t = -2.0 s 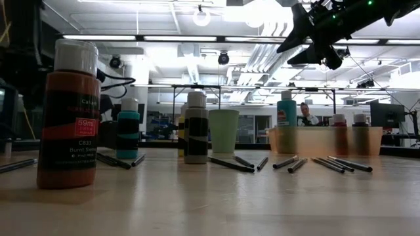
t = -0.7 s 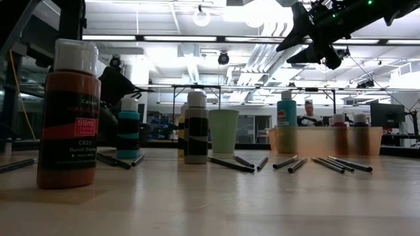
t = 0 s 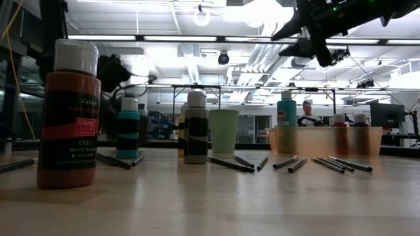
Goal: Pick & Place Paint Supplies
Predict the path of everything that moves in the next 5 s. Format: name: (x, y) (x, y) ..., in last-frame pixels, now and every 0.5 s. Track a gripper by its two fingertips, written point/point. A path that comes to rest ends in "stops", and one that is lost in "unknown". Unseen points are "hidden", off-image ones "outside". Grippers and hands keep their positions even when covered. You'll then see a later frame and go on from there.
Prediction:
dark brown paint bottle: (140, 125) (142, 115) (150, 98) (164, 74) (168, 66) (170, 61) (172, 57) (189, 52) (244, 56) (268, 70) (299, 71)
robot's left gripper: (137, 135)/(143, 136) (142, 123)/(147, 123) (151, 107)/(154, 104) (164, 83)/(166, 80) (173, 60)/(175, 58) (173, 61)/(174, 58) (171, 63)/(172, 60) (170, 64)/(172, 61) (166, 66)/(169, 63) (163, 69)/(166, 66) (163, 69)/(166, 66)
robot's right gripper: (270, 40)/(278, 53) (247, 11)/(254, 24) (207, 3)/(213, 16) (185, 21)/(191, 33) (174, 19)/(182, 28) (166, 33)/(175, 42) (169, 36)/(174, 41) (179, 36)/(184, 41) (241, 44)/(248, 44) (262, 60)/(269, 59) (295, 55)/(303, 55)

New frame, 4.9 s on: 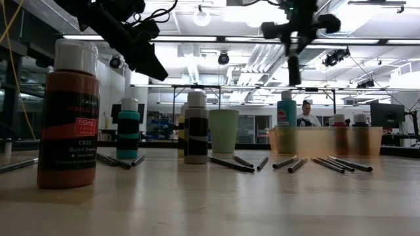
dark brown paint bottle: (294, 68) (318, 87) (332, 107) (342, 121) (340, 123) (340, 127) (341, 130) stops
robot's left gripper: (163, 69)/(166, 66) (163, 69)/(166, 66) (163, 69)/(166, 66) (163, 69)/(166, 66) (163, 69)/(166, 66) (163, 69)/(166, 66) (163, 69)/(166, 66) (163, 69)/(166, 66) (163, 69)/(166, 66) (161, 74)/(163, 69) (140, 100)/(131, 93)
robot's right gripper: (288, 55)/(296, 54) (314, 73)/(322, 73) (331, 93)/(340, 92) (338, 105)/(347, 105) (338, 106)/(347, 106) (336, 111)/(346, 110) (337, 115)/(348, 114) (337, 116)/(352, 115) (325, 100)/(341, 100) (282, 82)/(294, 85) (276, 79)/(287, 83)

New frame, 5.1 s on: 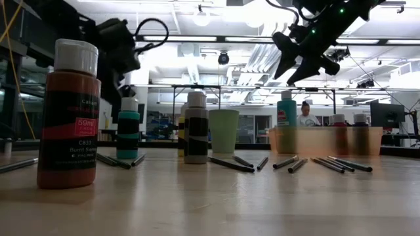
teal paint bottle with black label: (128, 128) (128, 128) (128, 128) (128, 128) (127, 128) (127, 128) (127, 128) (129, 128) (157, 105) (180, 85) (183, 79)
robot's left gripper: (135, 106)/(125, 98) (121, 129)/(108, 126) (136, 132)/(123, 129) (128, 143)/(108, 139) (133, 137)/(107, 133) (140, 136)/(117, 134) (136, 134)/(117, 132) (133, 132)/(122, 130) (170, 110)/(164, 106) (184, 85)/(181, 80) (184, 82)/(181, 77)
robot's right gripper: (275, 78)/(287, 83) (274, 77)/(286, 82) (274, 77)/(285, 82) (274, 77)/(285, 82) (275, 78)/(286, 83) (274, 78)/(285, 83) (274, 78)/(285, 83) (273, 77)/(284, 83) (241, 40)/(248, 52) (211, 30)/(217, 43) (197, 28)/(203, 38)

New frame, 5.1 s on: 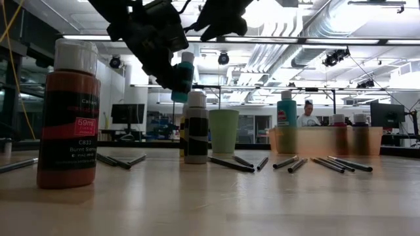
teal paint bottle with black label: (183, 78) (183, 78) (183, 79) (185, 77) (197, 69) (242, 65) (293, 64) (310, 88) (316, 108) (316, 109) (316, 111)
robot's left gripper: (184, 81)/(181, 77) (184, 81)/(181, 77) (184, 81)/(181, 77) (184, 81)/(181, 76) (186, 80)/(182, 73) (181, 74)/(176, 67) (180, 74)/(175, 66) (180, 74)/(175, 66) (177, 76)/(172, 68) stops
robot's right gripper: (195, 31)/(201, 41) (189, 40)/(196, 50) (178, 56)/(187, 65) (184, 62)/(188, 65) (188, 55)/(193, 59) (239, 55)/(245, 56) (289, 53)/(296, 51) (305, 76)/(313, 74) (312, 96)/(320, 94) (316, 108)/(325, 107) (313, 102)/(321, 101)

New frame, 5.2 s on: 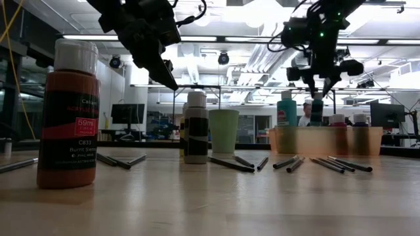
teal paint bottle with black label: (316, 112) (326, 121) (332, 130) (334, 132) stops
robot's left gripper: (176, 77)/(170, 69) (176, 77)/(170, 69) (175, 78)/(169, 70) (175, 78)/(170, 69) (175, 78)/(170, 69) (175, 78)/(170, 69) (172, 82)/(165, 75) (175, 104)/(168, 101) (175, 121)/(169, 122) (182, 143)/(178, 144) (194, 144)/(191, 144)
robot's right gripper: (316, 97)/(324, 96) (324, 112)/(334, 111) (332, 121)/(342, 119) (333, 122)/(343, 120) (330, 123)/(343, 121) (324, 108)/(341, 108) (283, 72)/(296, 78) (273, 64)/(284, 72) (265, 52)/(274, 60) (255, 42)/(263, 52) (243, 50)/(252, 60)

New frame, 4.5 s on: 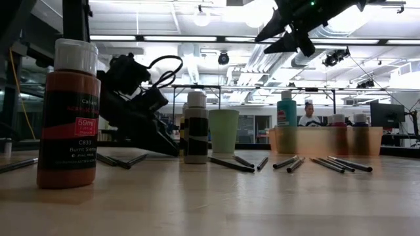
yellow paint bottle: (188, 131) (191, 131) hidden hidden hidden (206, 97) (212, 90) (211, 91) (230, 80) (270, 71) (289, 95)
robot's left gripper: (182, 143)/(178, 144) (194, 144)/(191, 144) (194, 143)/(192, 143) (194, 142)/(193, 141) (205, 122)/(204, 121) (211, 102)/(210, 100) (212, 101)/(211, 99) (212, 101)/(210, 99) (207, 97)/(205, 95) (203, 93)/(201, 92) (199, 97)/(197, 95)
robot's right gripper: (255, 42)/(263, 52) (243, 50)/(252, 60) (228, 67)/(236, 78) (221, 46)/(228, 56) (213, 64)/(216, 72) (207, 65)/(211, 71) (208, 72)/(212, 76) (209, 72)/(212, 75) (228, 62)/(232, 65) (267, 58)/(273, 59) (292, 82)/(299, 82)

